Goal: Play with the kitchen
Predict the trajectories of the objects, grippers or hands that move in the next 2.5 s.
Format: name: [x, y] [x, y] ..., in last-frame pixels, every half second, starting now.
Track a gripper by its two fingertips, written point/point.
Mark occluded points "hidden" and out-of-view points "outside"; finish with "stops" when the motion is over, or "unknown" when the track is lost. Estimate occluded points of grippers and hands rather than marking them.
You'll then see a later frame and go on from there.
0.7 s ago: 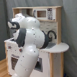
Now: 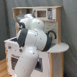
robot gripper: [28, 39]/[32, 39] [29, 39]/[33, 39] [30, 39]/[34, 39] [31, 39]/[35, 39] [32, 40]/[35, 40] [32, 41]/[36, 40]

